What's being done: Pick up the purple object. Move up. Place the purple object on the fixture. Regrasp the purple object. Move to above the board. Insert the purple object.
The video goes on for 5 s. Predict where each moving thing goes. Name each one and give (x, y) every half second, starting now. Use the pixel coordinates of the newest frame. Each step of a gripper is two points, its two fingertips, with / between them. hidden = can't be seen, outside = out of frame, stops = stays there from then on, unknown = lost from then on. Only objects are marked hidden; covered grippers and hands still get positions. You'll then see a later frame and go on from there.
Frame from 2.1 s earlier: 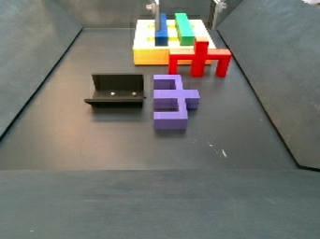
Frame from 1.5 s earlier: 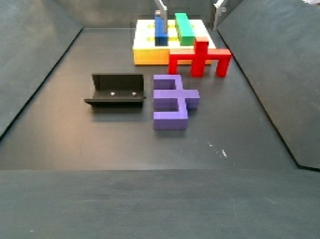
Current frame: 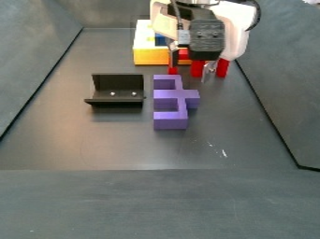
purple three-pronged block: (174, 101) (174, 101) (174, 101) (174, 101) (174, 101) (173, 101) (173, 100) (174, 100) (175, 101) (174, 97) (173, 82)
gripper: (174, 66)/(202, 79) (176, 63)/(196, 80) (182, 66)/(193, 85) (189, 75)/(195, 96) (189, 85)/(194, 106) (185, 89)/(190, 110) (186, 93)/(188, 103) (187, 93)/(189, 103) (188, 94)/(190, 103) (188, 86)/(191, 96) (188, 75)/(191, 84)

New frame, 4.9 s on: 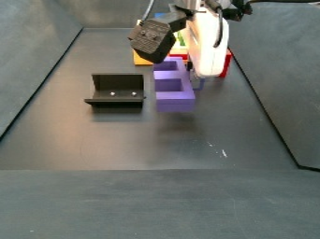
purple three-pronged block: (175, 84) (163, 74) (154, 69) (147, 66) (144, 64) (143, 62) (143, 60) (146, 58) (140, 57) (135, 56) (129, 57)
gripper: (190, 76)/(193, 86) (179, 61)/(182, 73) (166, 54)/(171, 65) (156, 48)/(164, 58) (150, 45)/(160, 53) (146, 44)/(158, 50) (144, 43)/(158, 47) (144, 40)/(159, 43) (139, 41)/(155, 42) (132, 40)/(148, 40) (123, 40)/(139, 39)

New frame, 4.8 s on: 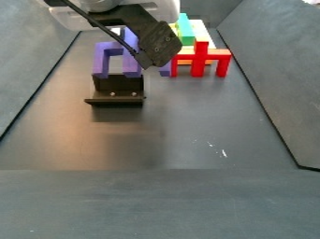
purple three-pronged block: (132, 56) (124, 60) (116, 64) (115, 70) (113, 79) stops
gripper: (125, 39)/(141, 38) (118, 42)/(134, 43) (105, 48)/(122, 48) (108, 55)/(124, 56) (104, 64)/(120, 65) (91, 56)/(127, 58) (93, 49)/(130, 52) (88, 48)/(125, 51) (85, 47)/(123, 50) (90, 45)/(128, 48) (94, 43)/(132, 45)

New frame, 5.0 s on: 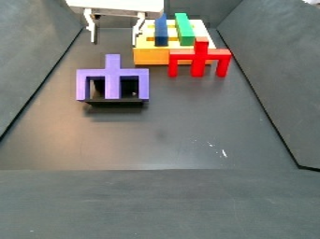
purple three-pronged block: (113, 80) (113, 80) (113, 80) (113, 80) (111, 80) (110, 78) (105, 62) (100, 43) hidden hidden hidden
gripper: (94, 43)/(132, 45) (95, 53)/(132, 54) (93, 61)/(129, 63) (92, 63)/(129, 65) (103, 63)/(119, 64) (104, 62)/(120, 63) (102, 63)/(118, 64) (95, 38)/(113, 39) outside outside outside

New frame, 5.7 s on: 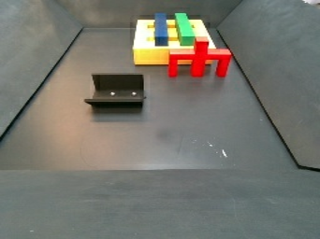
purple three-pronged block: hidden hidden hidden (171, 0) (170, 2) (170, 3) (173, 2) (173, 4) (173, 7) (171, 8) (171, 10)

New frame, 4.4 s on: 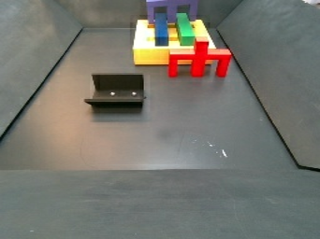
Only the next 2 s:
purple three-pronged block: (171, 7) (171, 10) (172, 11) (173, 12) (172, 14)

